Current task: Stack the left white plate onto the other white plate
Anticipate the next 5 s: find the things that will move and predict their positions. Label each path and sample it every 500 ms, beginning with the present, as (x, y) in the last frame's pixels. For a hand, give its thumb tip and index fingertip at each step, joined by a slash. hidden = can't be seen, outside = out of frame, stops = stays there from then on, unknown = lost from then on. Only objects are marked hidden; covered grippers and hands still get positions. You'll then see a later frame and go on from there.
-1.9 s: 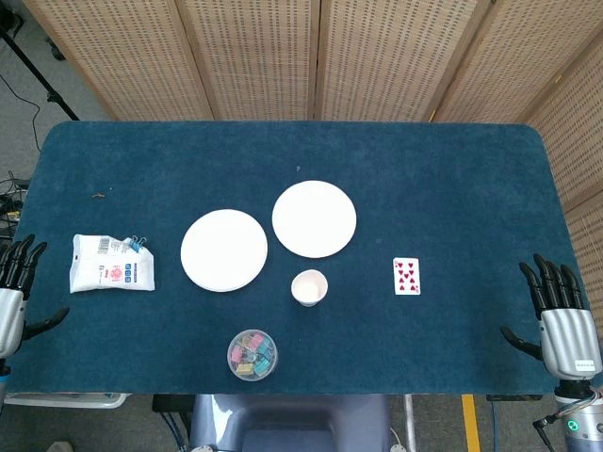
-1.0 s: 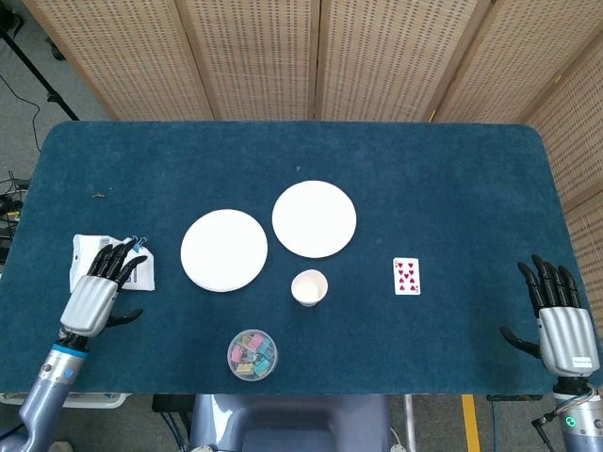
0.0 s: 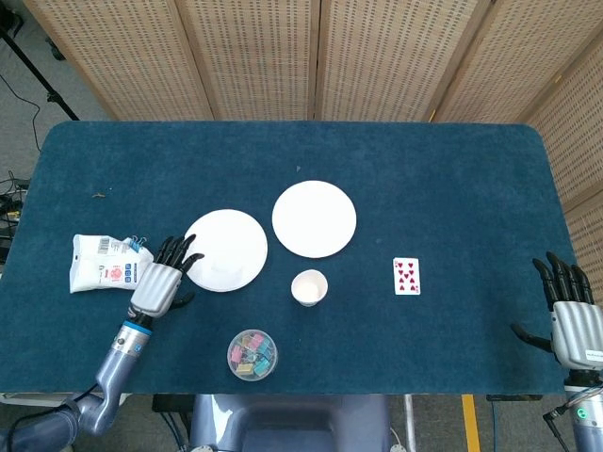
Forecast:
white plate: (223, 250) (224, 250) (224, 248) (222, 242) (225, 219) (257, 199) (291, 195) (311, 198) (313, 202) (312, 212) (309, 219)
left robot hand: (193, 294)/(204, 255) (204, 288)/(215, 257) (204, 283)/(208, 272) (200, 272)/(204, 261) (200, 249)/(203, 238) (232, 224)/(236, 215) (269, 214)/(272, 206) (291, 213)/(294, 207) (296, 220)/(299, 216) (286, 238)/(294, 223) (281, 249)/(296, 207)
right robot hand: (512, 325)/(533, 260) (512, 324)/(533, 259) (511, 326)/(531, 260) (508, 326)/(528, 261) (508, 326)/(528, 262) (514, 326)/(537, 261) (521, 325)/(546, 261) stops

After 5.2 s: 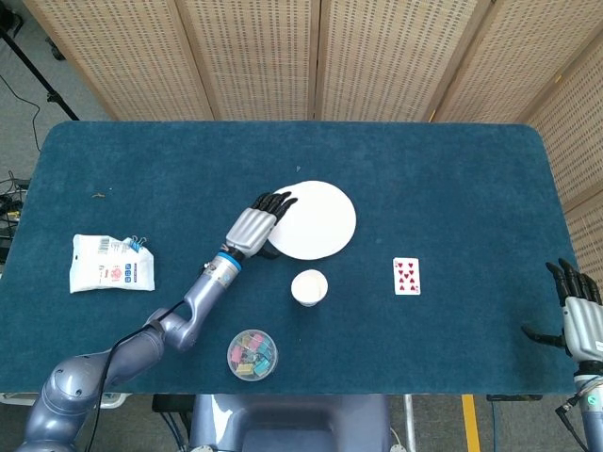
left robot hand: (280, 253)/(297, 199) (270, 257)/(292, 199) (273, 256)/(294, 199) (281, 251)/(303, 195) (285, 249)/(306, 194) (298, 244)/(319, 188) (290, 250)/(317, 195) (259, 266)/(293, 214) (256, 275)/(289, 225) (270, 274)/(300, 225) (277, 270)/(305, 220)

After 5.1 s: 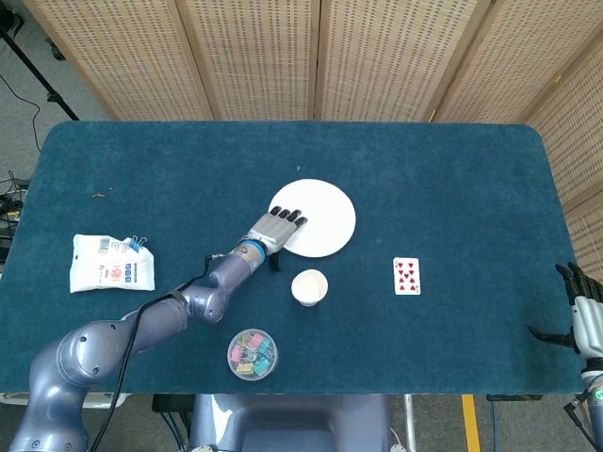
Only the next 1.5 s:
left robot hand: (279, 269)/(306, 219) (279, 266)/(307, 213) (251, 260)/(275, 199) (172, 250)/(175, 180)

